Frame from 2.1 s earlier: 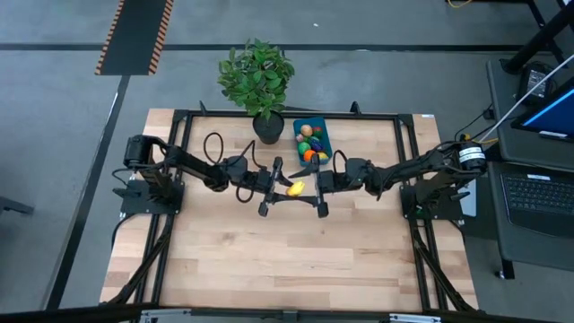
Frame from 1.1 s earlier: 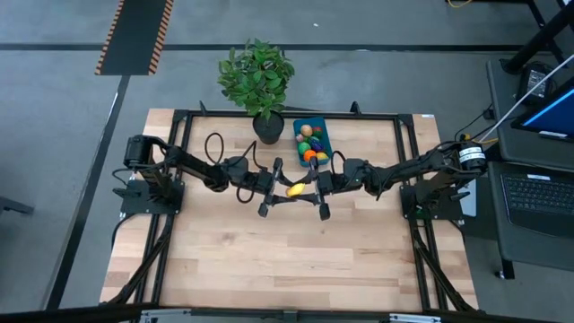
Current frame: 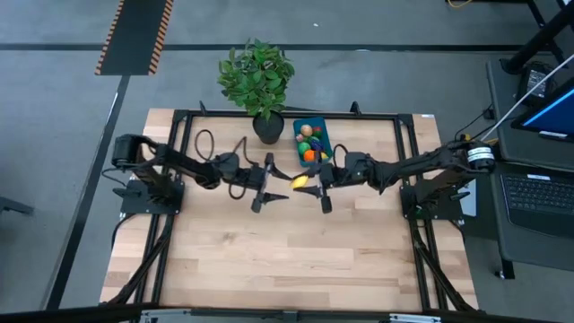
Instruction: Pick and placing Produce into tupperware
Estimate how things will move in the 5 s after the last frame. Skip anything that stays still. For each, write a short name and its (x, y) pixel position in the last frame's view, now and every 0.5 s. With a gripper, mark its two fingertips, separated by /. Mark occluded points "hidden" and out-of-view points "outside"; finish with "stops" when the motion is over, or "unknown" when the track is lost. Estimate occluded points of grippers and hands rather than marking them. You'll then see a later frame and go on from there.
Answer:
yellow banana: (299, 181) (316, 159) (331, 140) (336, 132) (330, 129) (325, 126) (322, 129) (320, 133) (318, 136) stops
robot's left gripper: (294, 182)/(290, 198) (275, 181)/(270, 198) (275, 179)/(271, 195) (275, 176)/(273, 192) (275, 177)/(273, 193) (275, 179)/(272, 195) stops
robot's right gripper: (293, 189)/(292, 180) (314, 159)/(315, 151) (324, 144)/(327, 136) (328, 138)/(331, 131) (324, 141)/(327, 134) (316, 131)/(319, 125) (313, 130)/(317, 126) (312, 125)/(317, 123) (311, 130)/(316, 128) (310, 134)/(317, 131) (303, 129)/(313, 123)

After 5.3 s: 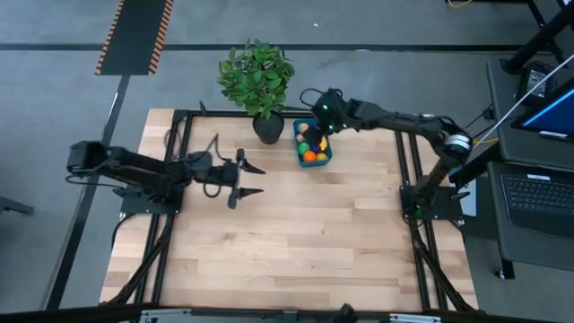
robot's left gripper: (267, 175)/(265, 190) (239, 170)/(238, 187) (233, 172)/(232, 188) stops
robot's right gripper: (307, 134)/(316, 126) (319, 168)/(320, 154) (350, 191)/(346, 175) (364, 198)/(358, 182) (362, 197)/(358, 181) (356, 196)/(354, 180) (355, 196)/(354, 181) (355, 196)/(354, 181) (360, 190)/(359, 175) stops

